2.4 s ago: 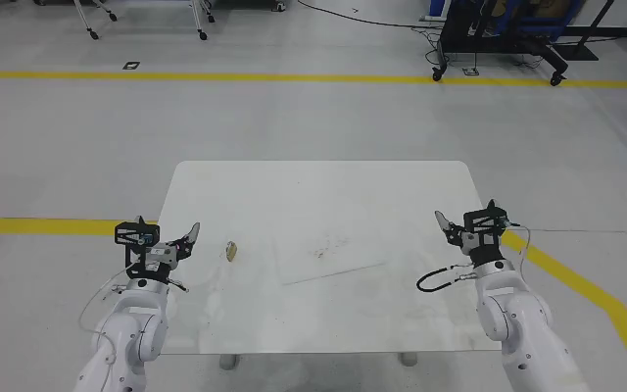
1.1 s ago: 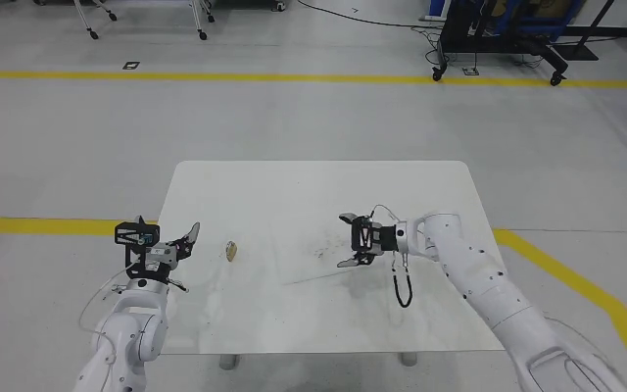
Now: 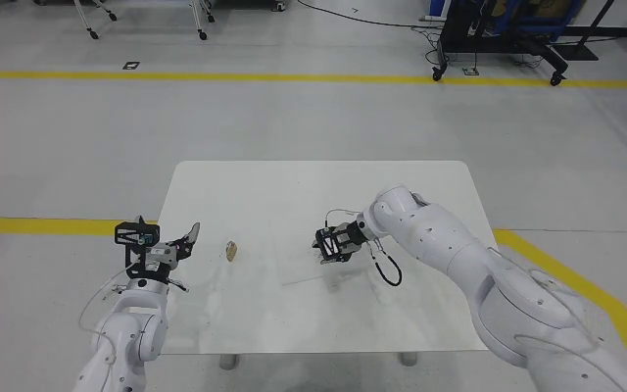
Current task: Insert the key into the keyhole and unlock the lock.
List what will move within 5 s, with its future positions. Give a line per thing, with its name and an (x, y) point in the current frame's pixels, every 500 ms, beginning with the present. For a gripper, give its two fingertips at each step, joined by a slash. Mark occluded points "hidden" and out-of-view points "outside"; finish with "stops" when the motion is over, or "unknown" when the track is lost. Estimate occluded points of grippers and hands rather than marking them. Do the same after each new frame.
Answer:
small silver key: (320, 254) (320, 254) (316, 252) (312, 239) (329, 234) (339, 229) (334, 223) (328, 217) (321, 213) (302, 216) (292, 218)
robot's left gripper: (142, 218)/(205, 226) (142, 218)/(205, 226) (142, 218)/(205, 226) (142, 218)/(205, 226) (142, 218)/(205, 226) (142, 218)/(205, 226) (214, 225)/(249, 236) (241, 228)/(265, 237) (273, 221)/(276, 226) (285, 217)/(288, 222) (289, 221)/(292, 225)
robot's right gripper: (323, 267)/(315, 247) (320, 264)/(316, 254) (316, 256)/(316, 255) (310, 241)/(310, 241) (329, 236)/(329, 236) (340, 231)/(340, 231) (344, 213)/(344, 213) (347, 208)/(347, 208) (328, 210)/(328, 210) (306, 212)/(306, 212) (296, 214)/(296, 214)

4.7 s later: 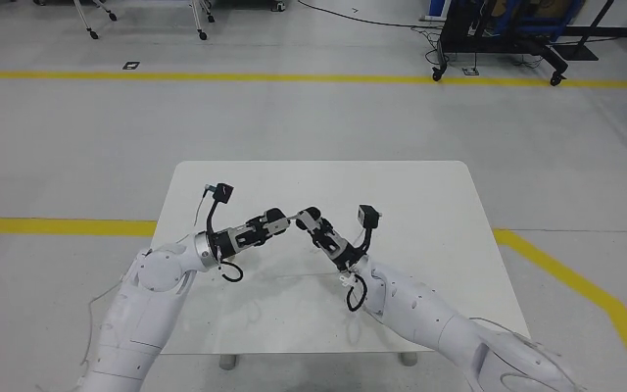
small silver key: (295, 217) (290, 219) (287, 219) (279, 221) (284, 230) (290, 239) (293, 244) (294, 244) (300, 243) (313, 236) (326, 228)
robot's left gripper: (285, 218)/(289, 223) (289, 221)/(291, 223) (289, 220)/(289, 220) (281, 219)/(281, 219) (293, 235)/(293, 235) (294, 242)/(295, 242) (297, 243)/(297, 243) (297, 243)/(297, 243) (297, 243)/(297, 243) (291, 239)/(296, 243) (284, 232)/(291, 239)
robot's right gripper: (301, 212)/(301, 212) (296, 215)/(296, 215) (291, 222)/(292, 217) (297, 235)/(297, 216) (309, 228)/(311, 218) (313, 234)/(310, 232) (302, 244)/(303, 243) (296, 245)/(297, 245) (301, 243)/(301, 243) (321, 235)/(321, 235) (330, 230)/(330, 230)

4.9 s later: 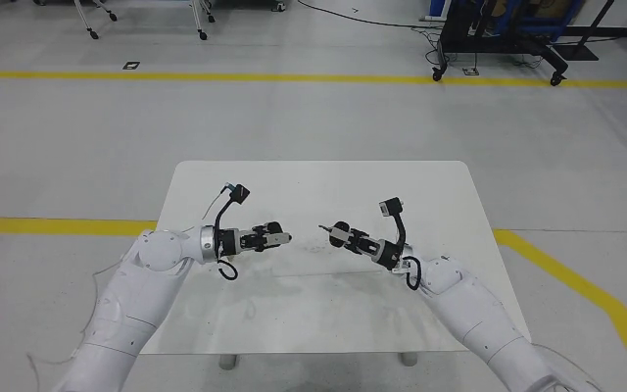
small silver key: (326, 228) (326, 228) (326, 228) (326, 228) (326, 228) (326, 228) (326, 228) (326, 228) (326, 228) (327, 221) (326, 214)
brass padlock: (231, 251) (231, 251) (231, 251) (231, 251) (233, 249) (237, 248) (238, 246) (240, 246) (240, 241) (248, 234) (256, 230)
robot's left gripper: (282, 233)/(288, 238) (215, 222)/(245, 252) (209, 235)/(249, 264) (227, 243)/(246, 257) (231, 249)/(241, 255) (236, 248)/(237, 249) (235, 243)/(244, 249) (240, 245)/(241, 245) (241, 234)/(241, 234) (242, 226)/(243, 226) (254, 224)/(255, 224)
robot's right gripper: (330, 230)/(330, 230) (330, 230)/(330, 230) (330, 230)/(330, 230) (330, 230)/(330, 230) (330, 230)/(330, 230) (330, 230)/(330, 230) (330, 230)/(330, 230) (330, 230)/(330, 230) (330, 230)/(330, 230) (330, 225)/(330, 225) (331, 216)/(331, 216)

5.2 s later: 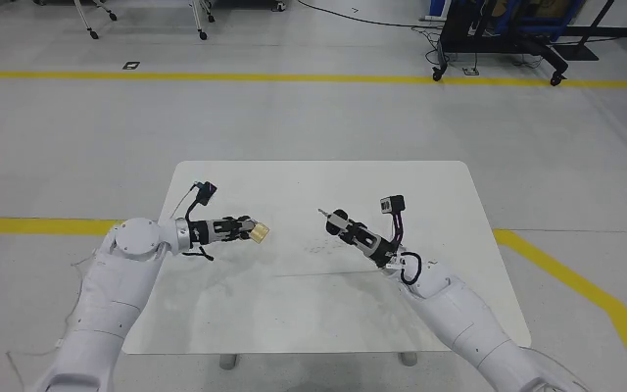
small silver key: (325, 214) (323, 200) (310, 200) (317, 198) (327, 191) (333, 187) (344, 182) (323, 205) (314, 220) stops
brass padlock: (257, 230) (282, 225) (291, 227) (288, 224) (288, 219) (291, 214) (292, 211) (297, 208) stops
robot's left gripper: (256, 225)/(256, 225) (285, 222)/(285, 222) (298, 226)/(298, 226) (292, 217)/(292, 216) (297, 217)/(297, 216) (303, 207)/(302, 206) stops
robot's right gripper: (328, 215)/(328, 215) (327, 201)/(327, 201) (313, 200)/(313, 200) (328, 198)/(328, 198) (324, 201)/(323, 201) (348, 184)/(347, 185) (348, 184)/(347, 184) (319, 214)/(319, 215) (317, 217)/(317, 218) (312, 215)/(312, 215) (320, 210)/(320, 210)

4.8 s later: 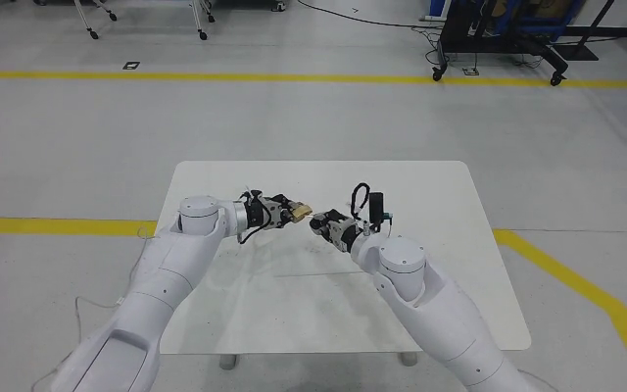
small silver key: (312, 218) (315, 216) (310, 219) (313, 207) (311, 204) (308, 206) (307, 209) (308, 211) stops
robot's right gripper: (315, 213)/(315, 213) (318, 211)/(318, 212) (312, 216)/(313, 216) (319, 203)/(319, 203) (319, 198)/(319, 199) (311, 205)/(311, 205) (306, 210)/(307, 210) (307, 213)/(307, 213) (312, 216)/(312, 216) stops

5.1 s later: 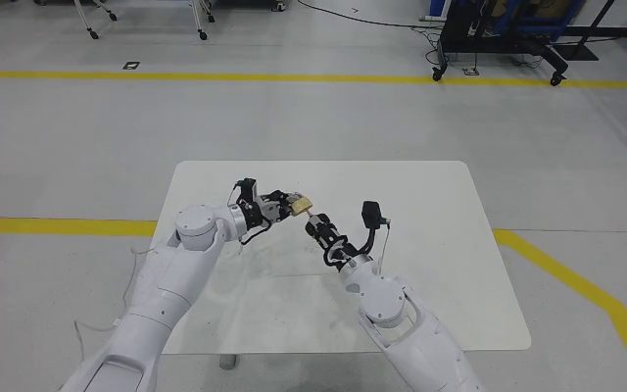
robot's right gripper: (311, 215)/(311, 215) (309, 214)/(309, 214) (306, 208)/(309, 213) (304, 199)/(321, 226) (325, 194)/(308, 228) (315, 200)/(306, 217) (310, 207)/(310, 207) (310, 204)/(310, 205) (316, 205)/(316, 205) (316, 206)/(316, 206) (357, 181)/(329, 221)

